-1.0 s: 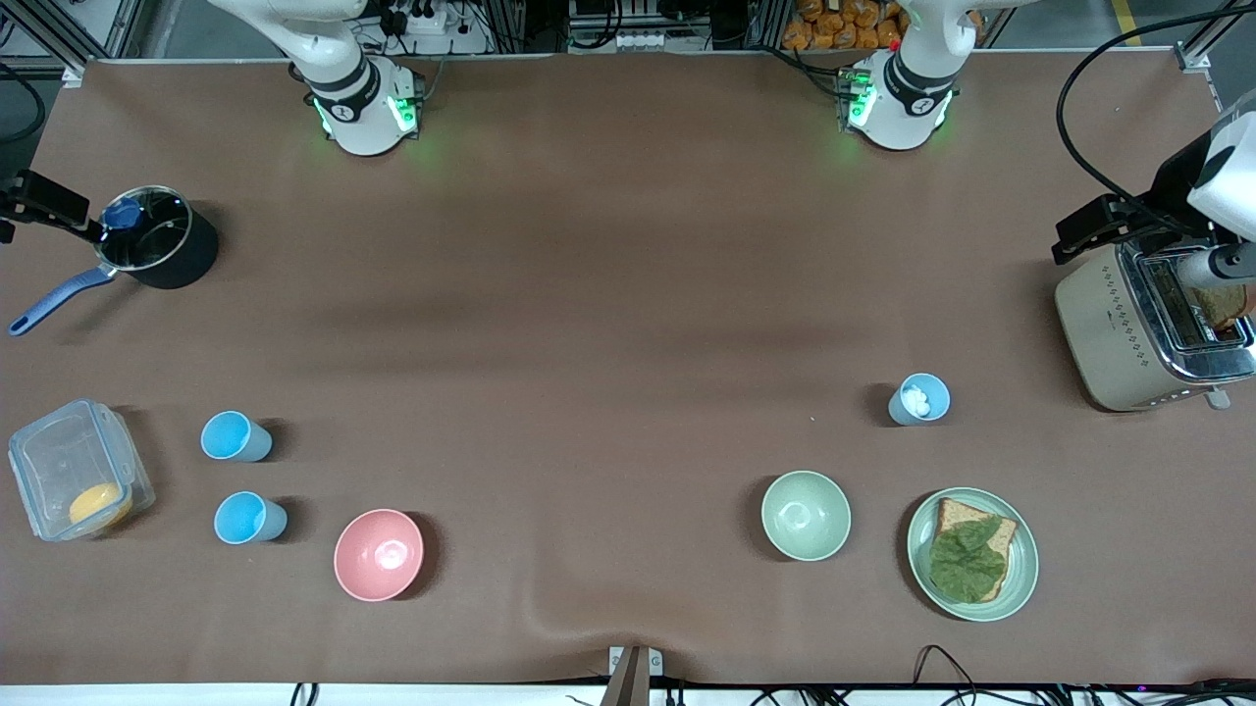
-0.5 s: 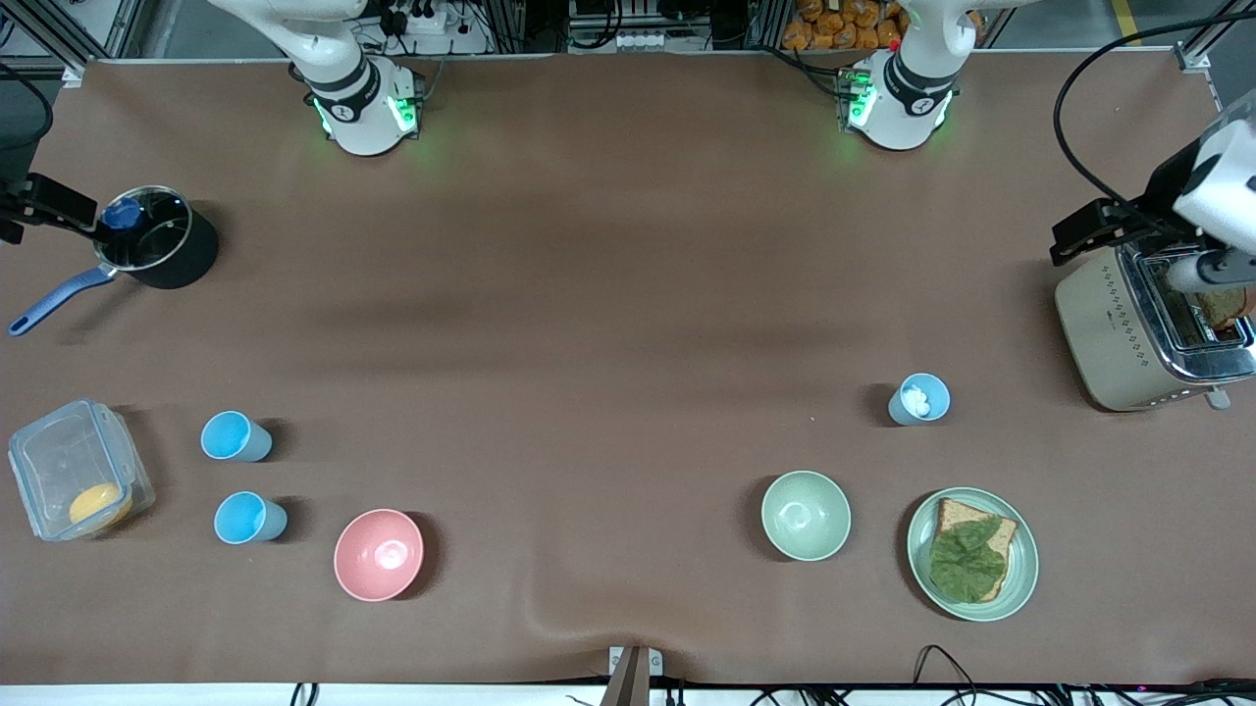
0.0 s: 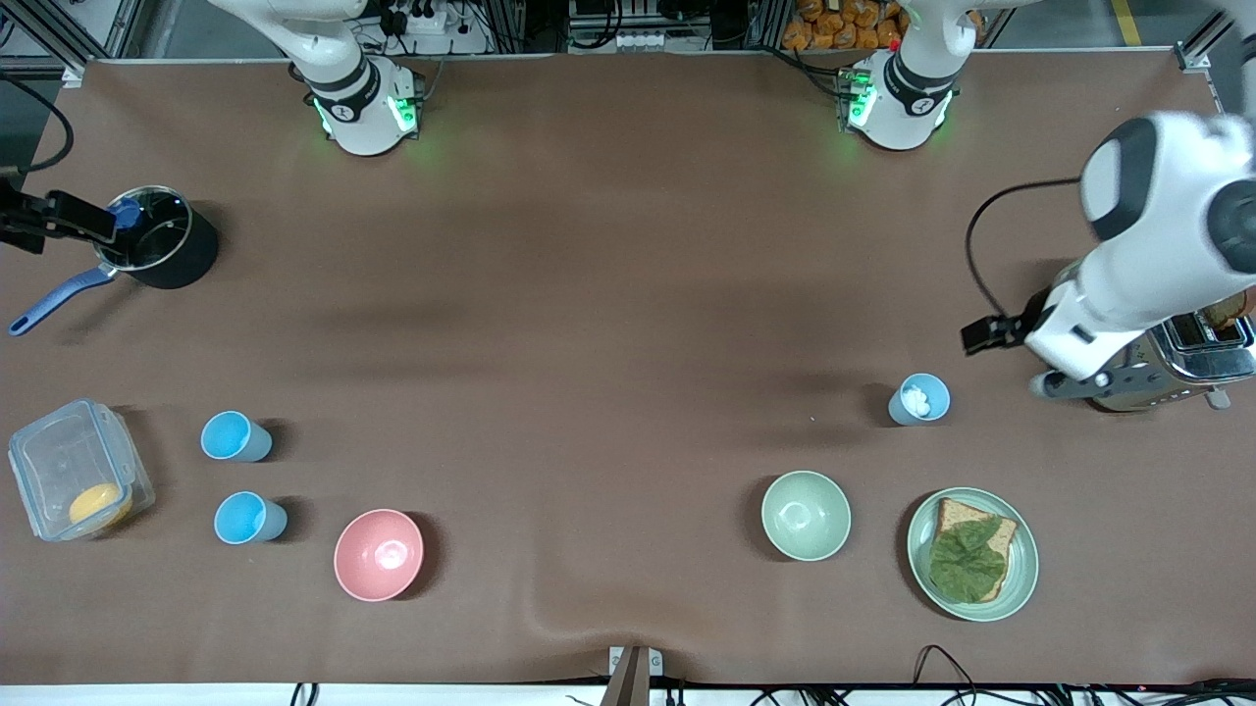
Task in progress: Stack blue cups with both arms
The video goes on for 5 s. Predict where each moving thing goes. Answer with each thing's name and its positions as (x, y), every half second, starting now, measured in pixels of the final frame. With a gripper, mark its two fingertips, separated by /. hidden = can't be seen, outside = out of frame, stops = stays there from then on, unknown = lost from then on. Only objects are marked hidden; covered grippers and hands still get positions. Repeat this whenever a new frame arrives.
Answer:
pale blue cup with white inside: (918, 400) (918, 400) (917, 400) (899, 398) (817, 380) (702, 351) (631, 336) stops
bright blue cup: (235, 437) (235, 437) (235, 437) (235, 437) (235, 437) (235, 436) (237, 428) (253, 404) (325, 350) (493, 304) (587, 288)
robot's left gripper: (972, 348)/(1038, 343) (934, 389)/(989, 385) (927, 403)/(974, 397) (929, 401)/(946, 399) (833, 382)/(834, 382) (697, 336)/(699, 335) (643, 328)/(645, 327) (634, 340)/(643, 333) (630, 342)/(667, 308) (745, 330)/(796, 291) (914, 361)/(980, 336)
robot's right gripper: (45, 245)/(122, 246) (106, 317)/(171, 319) (152, 379)/(205, 385) (161, 417)/(213, 423) (182, 425)/(232, 430) (207, 432)/(223, 434) (217, 429)/(220, 429) (227, 409)/(230, 409) (306, 357)/(308, 357) (481, 311)/(484, 310) (573, 290)/(576, 290)

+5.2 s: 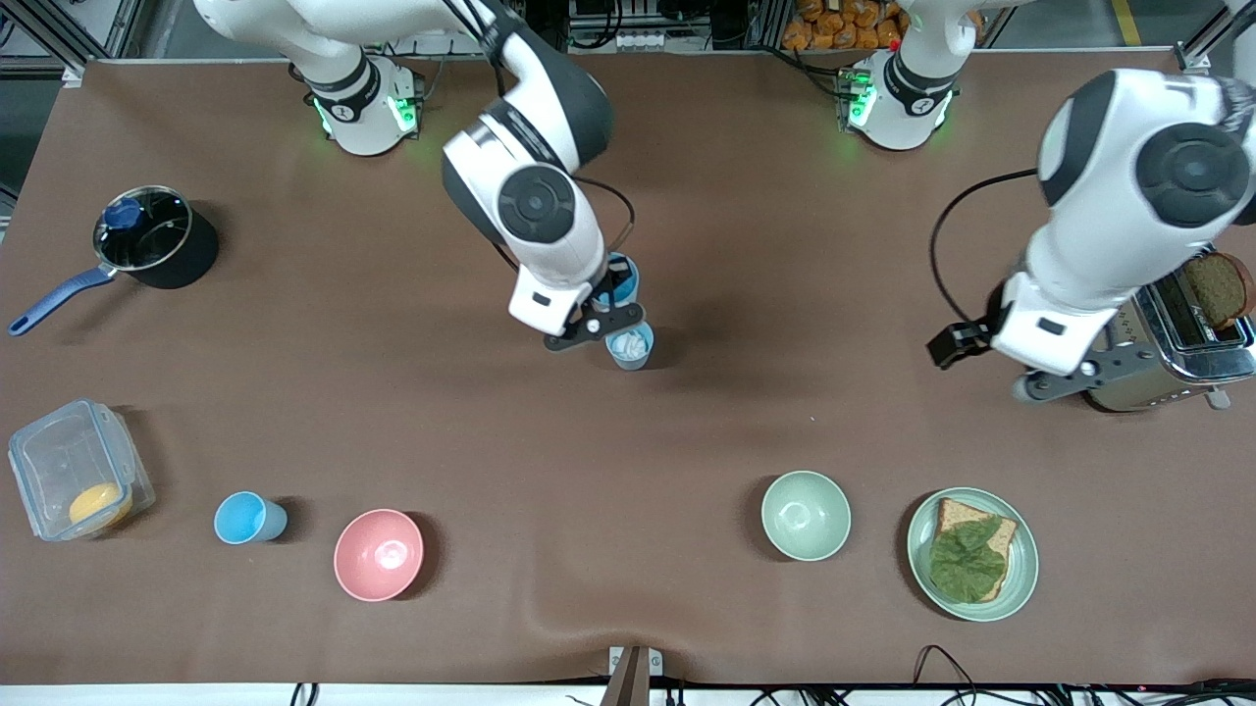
bright blue cup: (616, 282) (629, 308) (634, 317) (634, 325) (634, 332) stops
robot's left gripper: (942, 363)/(1010, 341) (989, 335)/(1063, 316) (1027, 312)/(1105, 296) (1045, 293)/(1125, 276) (1044, 291)/(1124, 273) (1040, 290)/(1119, 273) stops
robot's right gripper: (589, 298)/(592, 297) (606, 325)/(609, 324) (612, 326)/(614, 325) (610, 334)/(612, 334) (600, 338)/(620, 331) (569, 342)/(623, 323) (408, 356)/(475, 343) (215, 326)/(287, 314) (141, 265)/(217, 253) (130, 269)/(206, 255) (115, 270)/(191, 257)

